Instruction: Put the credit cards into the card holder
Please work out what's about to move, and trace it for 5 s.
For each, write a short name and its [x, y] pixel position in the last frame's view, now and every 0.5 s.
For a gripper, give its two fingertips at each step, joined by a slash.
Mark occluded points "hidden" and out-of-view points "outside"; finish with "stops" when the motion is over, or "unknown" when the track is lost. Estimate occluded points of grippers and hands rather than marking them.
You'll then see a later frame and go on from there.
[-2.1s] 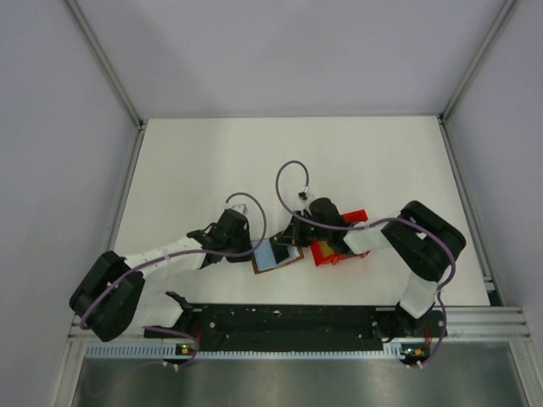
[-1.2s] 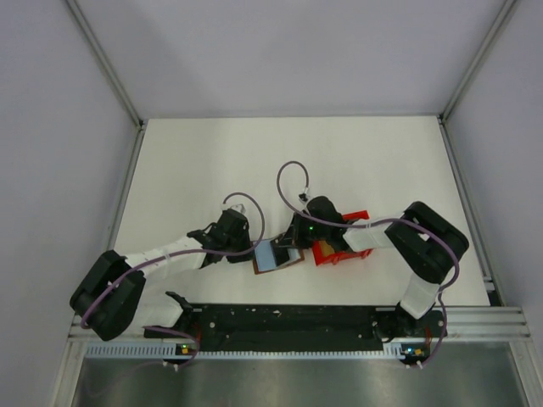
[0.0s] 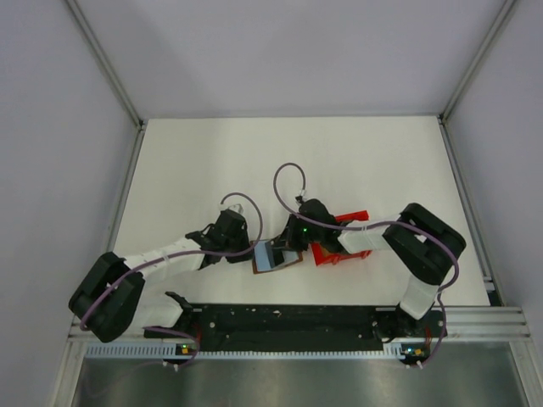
black credit card: [277, 253] [280, 253] [275, 254] [268, 255] [265, 256] [259, 258] [257, 257] [260, 255] stops
robot's left gripper: [254, 256]/[254, 256] [254, 256]/[254, 256] [254, 256]/[254, 256] [254, 257]/[254, 257] [251, 258]/[251, 258] [245, 260]/[245, 260] [242, 260]/[242, 260] [247, 254]/[247, 254] stops
robot's right gripper: [273, 247]/[273, 247] [276, 249]/[282, 249] [280, 252]/[286, 252] [271, 255]/[275, 255] [275, 250]/[280, 250] [295, 247]/[300, 246] [300, 247]/[302, 247] [306, 217]/[316, 217] [337, 227]/[346, 228] [339, 230]/[347, 230] [337, 230]/[342, 230]

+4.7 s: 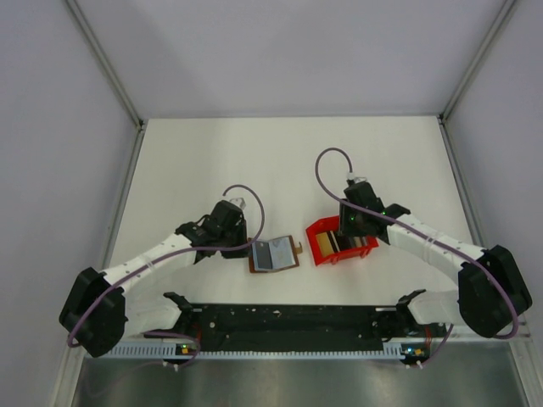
red plastic bin: [341, 238] [335, 240] [331, 242] [326, 245] [327, 245] [328, 244] [330, 244] stops
black credit card: [343, 240] [336, 242] [331, 245] [327, 247] [327, 247] [328, 247] [332, 245] [335, 246] stops
robot's right gripper: [339, 230]/[346, 230] [336, 232]/[339, 232] [331, 234]/[333, 234] [327, 237]/[328, 237] [318, 239]/[319, 239] [317, 242]/[318, 242] [324, 238]/[326, 238] [322, 239]/[323, 239] [327, 237]/[327, 237] [326, 238]/[329, 237] [326, 234]/[332, 233]

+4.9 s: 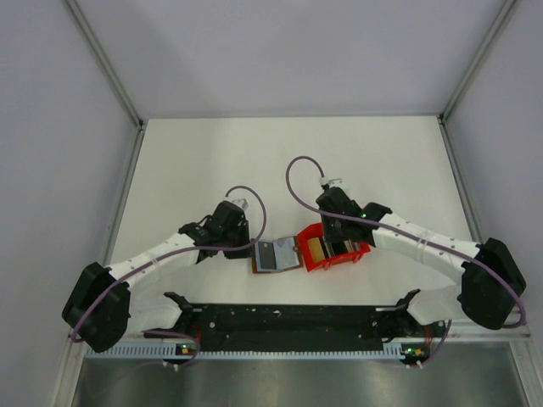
black credit card: [338, 245] [338, 245] [336, 244] [334, 238] [329, 225] hidden hidden [286, 241] [275, 243] [271, 246] [266, 245]
robot's right gripper: [326, 235]/[332, 233] [326, 244]/[332, 243] [330, 246]/[330, 246] [329, 239]/[329, 239] [327, 226]/[327, 226] [306, 216]/[306, 216] [304, 219]/[304, 219] [286, 235]/[286, 235] [274, 242]/[274, 242] [270, 245]/[270, 245] [265, 241]/[265, 241]

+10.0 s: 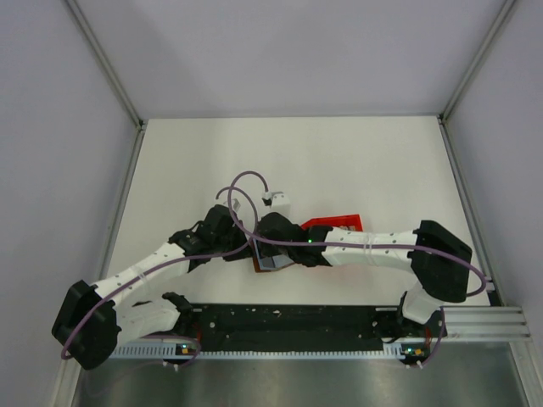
black credit card: [264, 247] [265, 248] [269, 248] [275, 247] [280, 247] stops
robot's right gripper: [260, 243]/[260, 243] [260, 244]/[260, 244] [265, 244]/[265, 244] [290, 240]/[290, 240] [280, 246]/[280, 246] [276, 252]/[276, 252] [278, 254]/[278, 254] [278, 251]/[278, 251] stops

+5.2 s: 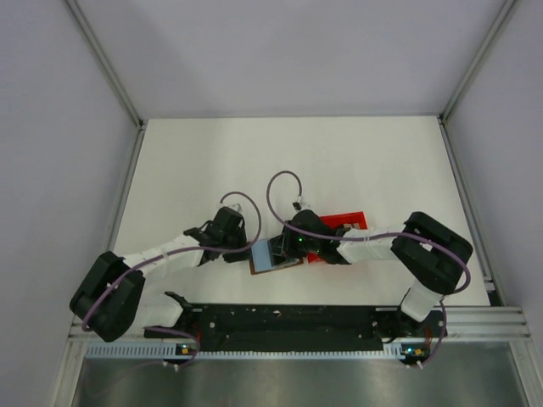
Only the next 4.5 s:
brown card holder with clear sleeves: [276, 255] [276, 255] [277, 256] [277, 256] [276, 256] [274, 256] [268, 258] [264, 259] stops
black credit card: [279, 251] [279, 252] [273, 254] [268, 255] [267, 255] [264, 256] [258, 258] [253, 259] stops
robot's left gripper: [251, 257]/[251, 257] [251, 258]/[251, 258] [251, 258]/[251, 258] [252, 258]/[252, 258] [251, 258]/[251, 258] [250, 258]/[250, 258] [242, 261]/[242, 261] stops
robot's right gripper: [273, 251]/[277, 251] [279, 249]/[286, 250] [271, 254]/[278, 253] [266, 256]/[273, 254] [265, 257]/[272, 256] [273, 253]/[281, 252] [280, 241]/[288, 240] [284, 247]/[293, 245] [280, 252]/[291, 249] [291, 248]/[291, 248]

